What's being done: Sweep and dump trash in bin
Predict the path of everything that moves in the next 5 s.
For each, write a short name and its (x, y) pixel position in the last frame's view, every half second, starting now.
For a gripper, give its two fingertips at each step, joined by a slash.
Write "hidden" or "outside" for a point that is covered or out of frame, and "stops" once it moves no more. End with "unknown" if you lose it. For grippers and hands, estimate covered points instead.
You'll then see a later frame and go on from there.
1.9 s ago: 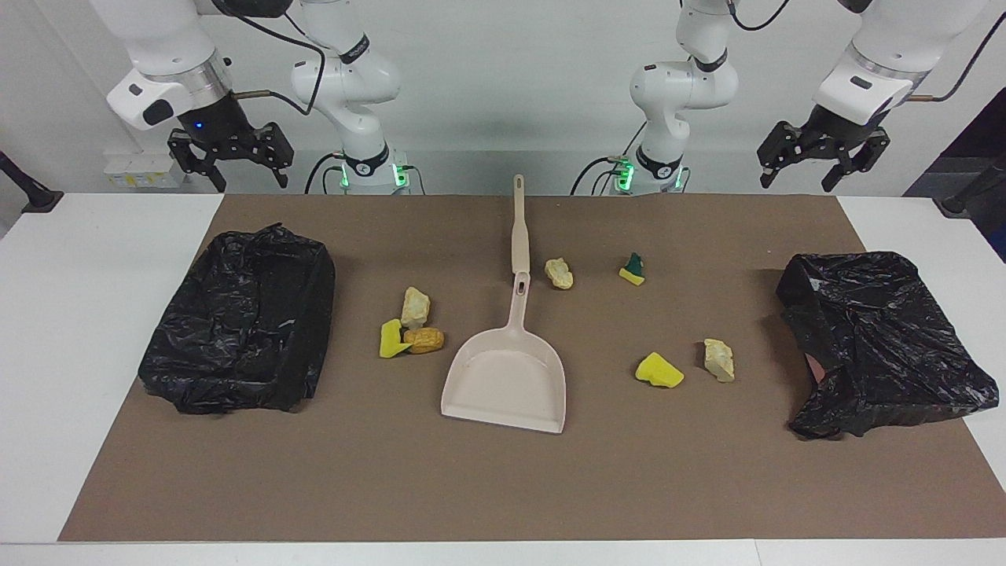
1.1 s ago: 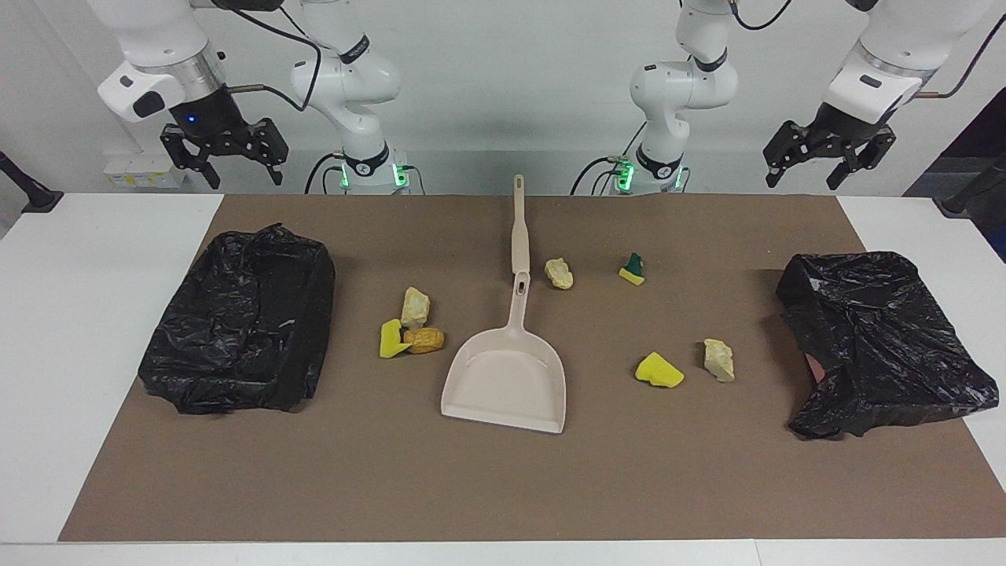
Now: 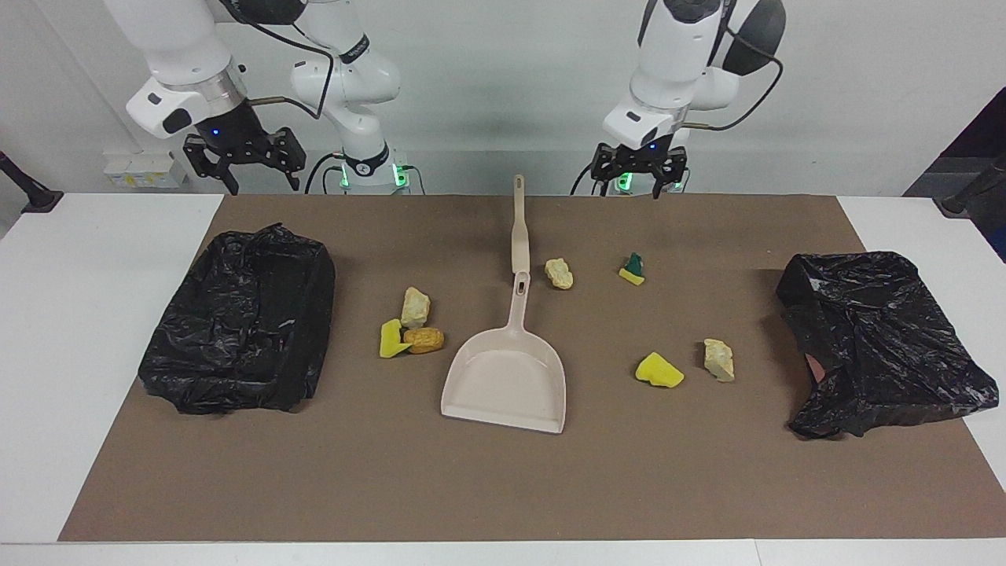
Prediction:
beige dustpan: (506, 368) (506, 368) (506, 368) (506, 368) (506, 368) (506, 367) (510, 361) (515, 335) (495, 281) (488, 255) (508, 260)
beige hand brush: (520, 228) (520, 228) (520, 228) hidden hidden (556, 230) (627, 253) (709, 305) (762, 360) (740, 364) (680, 350)
yellow sponge wedge: (659, 371) (659, 371) (659, 371) (659, 371) (659, 371) (659, 371) (659, 371) (659, 371) (659, 371) (659, 371) (638, 364)
angular beige chunk: (718, 360) (718, 360) (718, 360) (718, 360) (718, 360) (718, 360) (718, 360) (718, 360) (718, 360) (715, 359) (661, 339)
robot's left gripper: (608, 193)/(656, 195) (540, 206)/(582, 206) (510, 209)/(547, 209) (507, 209)/(534, 210) (517, 210)/(527, 210) (561, 200)/(572, 201) (633, 217)/(644, 218) (707, 269)/(720, 269) (751, 315)/(764, 315) (735, 319)/(748, 321) (691, 311)/(703, 315)
robot's right gripper: (243, 193)/(299, 189) (342, 253)/(393, 254) (433, 289)/(480, 293) (492, 302)/(536, 306) (501, 309)/(539, 312) (515, 306)/(529, 307) (507, 303)/(521, 302) (454, 268)/(467, 259) (431, 256)/(437, 244) (431, 224)/(437, 214) (453, 231)/(460, 222)

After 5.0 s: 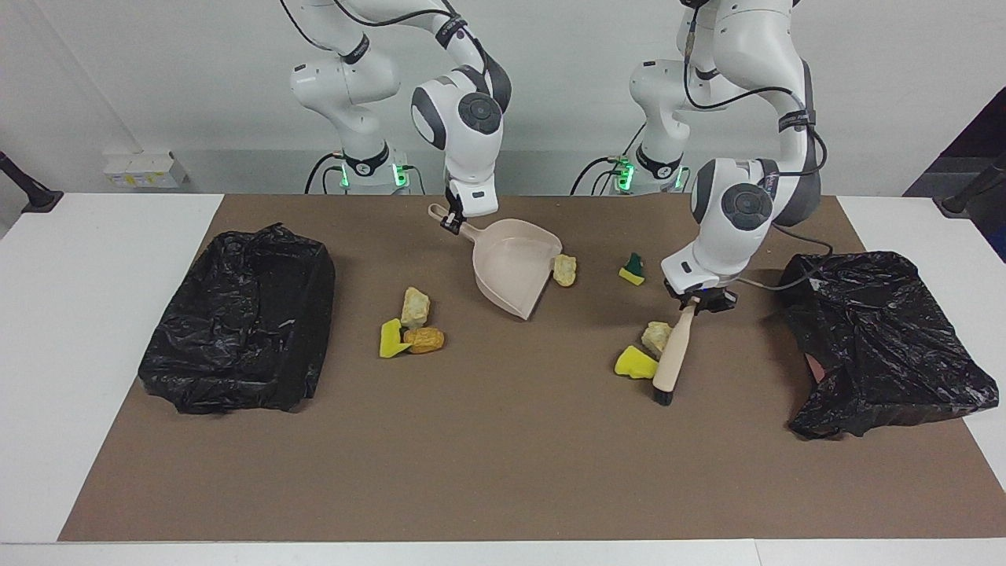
beige hand brush: (676, 349) (632, 318) (584, 282) (571, 271) (553, 262) (588, 292) (596, 308) (559, 279) (555, 265) (626, 259) (650, 255)
small beige chunk: (564, 270) (569, 275) (561, 263) (556, 257) (539, 251) stops
yellow sponge wedge: (637, 363) (591, 346) (554, 328) (552, 324) (552, 320) (552, 319) (552, 319) (524, 287) (509, 270) (515, 270) (521, 272)
angular beige chunk: (657, 338) (616, 307) (576, 274) (567, 266) (554, 262) (578, 275) (570, 275) (559, 266) (564, 265) (577, 282) (577, 283)
robot's left gripper: (688, 310)/(700, 314) (632, 268)/(641, 273) (596, 246)/(606, 250) (580, 236)/(590, 239) (562, 218)/(572, 222) (606, 250)/(616, 255) (609, 275)/(619, 280) (571, 243)/(580, 248) (591, 228)/(601, 232) (633, 211)/(644, 211) (636, 221)/(645, 217)
robot's right gripper: (455, 232)/(461, 222) (462, 240)/(468, 230) (462, 240)/(469, 230) (462, 240)/(469, 230) (462, 240)/(469, 230) (461, 240)/(469, 230) (461, 239)/(469, 230) (461, 239)/(469, 230) (461, 239)/(469, 230) (463, 250)/(467, 239) (469, 254)/(474, 244)

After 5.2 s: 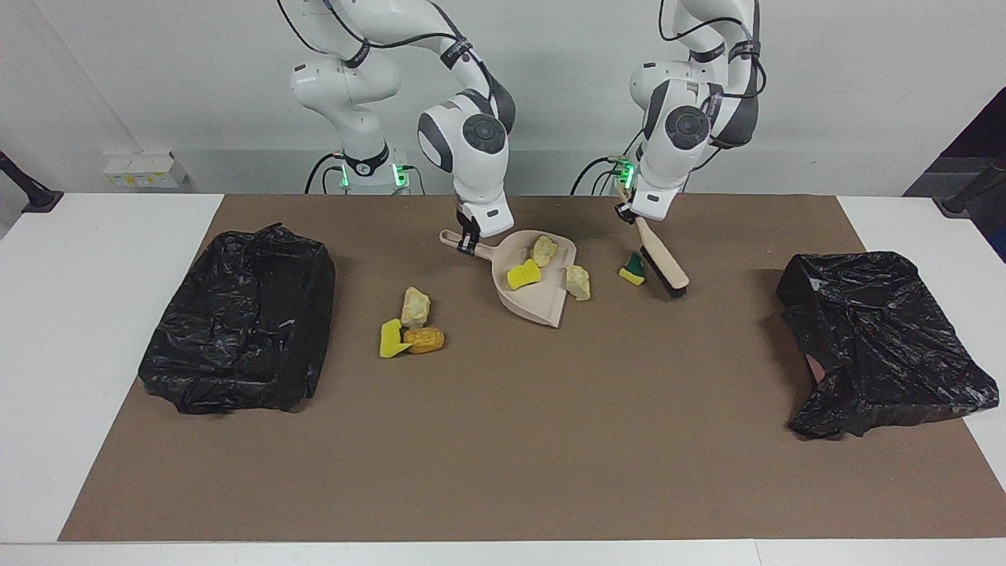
beige dustpan: (523, 274) (523, 274) (523, 274) (522, 274) (500, 272) (431, 259) (316, 257) (198, 271) (198, 275) (217, 272) (196, 268)
beige hand brush: (659, 253) (616, 258) (558, 264) (581, 260) (589, 248) (567, 233) (544, 223) (540, 220) (533, 215) stops
small beige chunk: (544, 250) (542, 251) (539, 252) (538, 251) (520, 248) (454, 235) (344, 233) (232, 251) (242, 256) (261, 249) (277, 253)
green and yellow sponge piece: (632, 269) (594, 274) (536, 282) (534, 284) (510, 282) (442, 269) (327, 267) (215, 282) (257, 290) (294, 292) hidden
yellow sponge wedge: (523, 274) (519, 270) (512, 265) (511, 264) (489, 259) (418, 246) (301, 244) (184, 257) (201, 265) (222, 263) (229, 264)
angular beige chunk: (577, 283) (554, 282) (519, 281) (515, 280) (492, 277) (420, 265) (300, 263) (185, 276) (231, 288) (287, 286) (292, 285)
robot's left gripper: (627, 223)/(636, 219) (590, 243)/(599, 241) (546, 228)/(556, 229) (572, 221)/(583, 222) (582, 210)/(593, 210) (555, 197)/(565, 197) (533, 192)/(542, 192) (531, 192)/(541, 191) (522, 194)/(558, 196) (604, 214)/(648, 217) (698, 185)/(752, 189)
robot's right gripper: (469, 254)/(473, 244) (469, 254)/(474, 244) (469, 254)/(474, 244) (469, 254)/(474, 244) (444, 245)/(449, 235) (337, 226)/(346, 214) (195, 222)/(207, 211) (115, 233)/(128, 223) (119, 242)/(128, 229) (139, 244)/(145, 231) (122, 240)/(125, 225)

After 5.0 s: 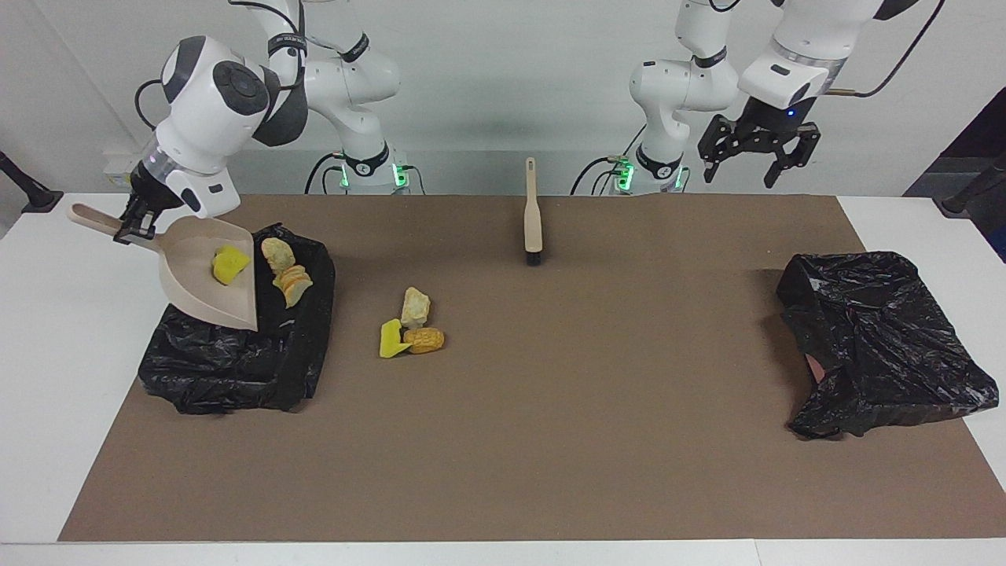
beige dustpan: (195, 267) (190, 267) (206, 267) (197, 257) (194, 230) (276, 233) (372, 255) (430, 279) (492, 325) (549, 368) (552, 369)
yellow sponge wedge: (229, 264) (223, 263) (254, 268) (258, 273) (258, 281) stops
robot's left gripper: (704, 182)/(758, 186) (747, 175)/(806, 179) (758, 174)/(816, 177) (762, 166)/(822, 170) stops
robot's right gripper: (122, 240)/(125, 225) (133, 241)/(134, 226) (150, 243)/(151, 228) (130, 227)/(132, 211) (108, 179)/(115, 166) (202, 183)/(215, 173) (333, 190)/(350, 185) (444, 229)/(460, 228) (528, 284)/(543, 284) (542, 307)/(557, 306) (532, 304)/(568, 302)

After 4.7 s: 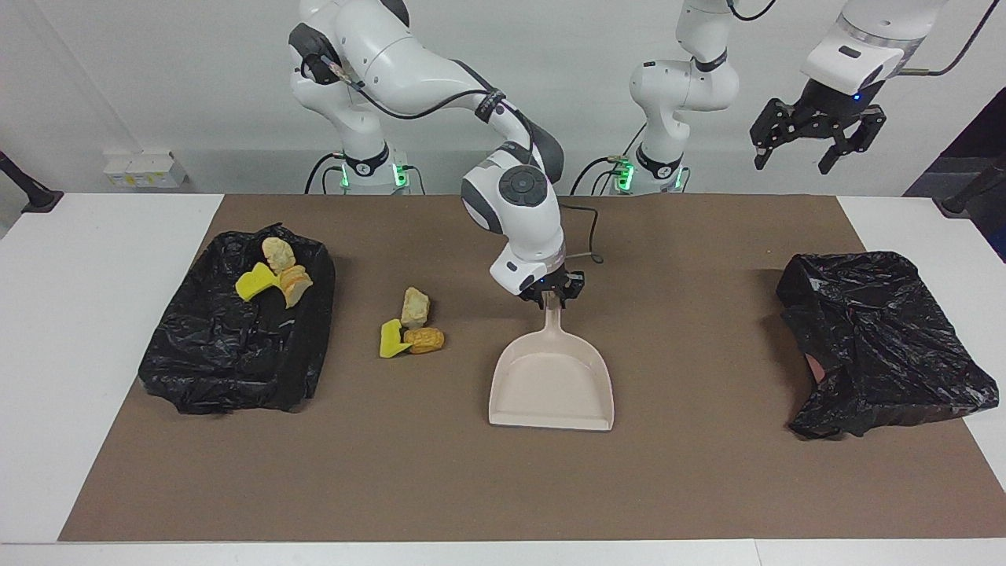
beige hand brush: hidden (533, 215) (533, 215) (533, 215) (533, 215) (533, 215) (532, 214) (508, 205) (463, 214) (432, 241) (385, 292)
robot's left gripper: (762, 166)/(822, 169) (764, 166)/(823, 169) (764, 166)/(823, 169) (764, 166)/(822, 169) (764, 165)/(823, 168) (765, 169)/(825, 172) (743, 196)/(801, 197) (614, 261)/(663, 263) (541, 295)/(584, 300) (533, 303)/(573, 309) (534, 303)/(568, 308)
robot's right gripper: (542, 306)/(562, 306) (517, 284)/(560, 281) (508, 199)/(550, 195) (506, 177)/(544, 172) (516, 189)/(551, 184) (514, 188)/(546, 184) (522, 187)/(531, 186) (502, 174)/(512, 173) (449, 172)/(460, 172) (390, 233)/(402, 232) (342, 280)/(354, 279)

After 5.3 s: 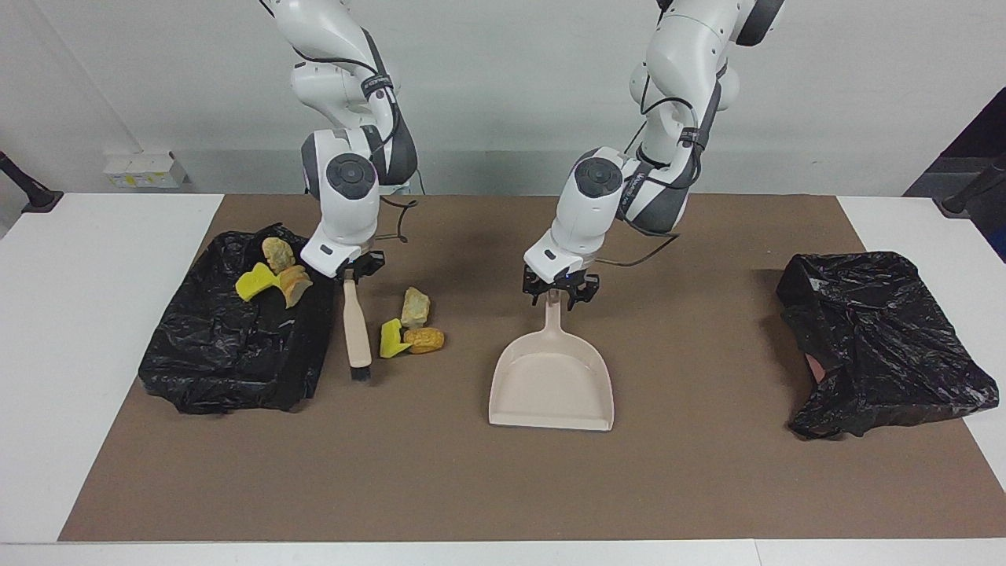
beige dustpan: (552, 369) (555, 376) (559, 370) (563, 331) (554, 317) (545, 303) (552, 302) (575, 301) (592, 299) (588, 300) (578, 300)
beige hand brush: (355, 324) (396, 315) (402, 310) (387, 299) (435, 293) (488, 283) (484, 264) (460, 230) (464, 233) (501, 246) (552, 258)
pale beige chunk: (415, 307) (425, 302) (429, 300) (426, 300) (464, 292) (507, 282) (510, 279) (503, 283) (508, 285) (531, 285) (569, 286)
notched yellow sponge piece: (393, 338) (415, 332) (423, 331) (421, 338) (468, 327) (519, 316) (525, 318) (549, 317) (568, 315) (566, 319) (558, 322)
orange-brown oval lump: (424, 340) (441, 338) (450, 337) (453, 338) (496, 329) (543, 319) (552, 318) (577, 318) (595, 315) (591, 316) (583, 316)
robot's left gripper: (537, 303)/(566, 307) (559, 312)/(573, 314) (605, 294)/(618, 301) (618, 290)/(624, 301) (591, 285)/(596, 297) (596, 278)/(600, 289) (608, 282)/(611, 293) (649, 282)/(652, 294) (655, 282)/(658, 294) (642, 283)/(646, 295) (637, 281)/(641, 292)
robot's right gripper: (350, 281)/(362, 280) (398, 270)/(409, 269) (403, 258)/(414, 258) (391, 255)/(402, 256) (434, 254)/(445, 253) (488, 243)/(499, 241) (461, 210)/(472, 209) (455, 182)/(466, 182) (465, 199)/(476, 199) (515, 216)/(525, 216) (560, 215)/(570, 215)

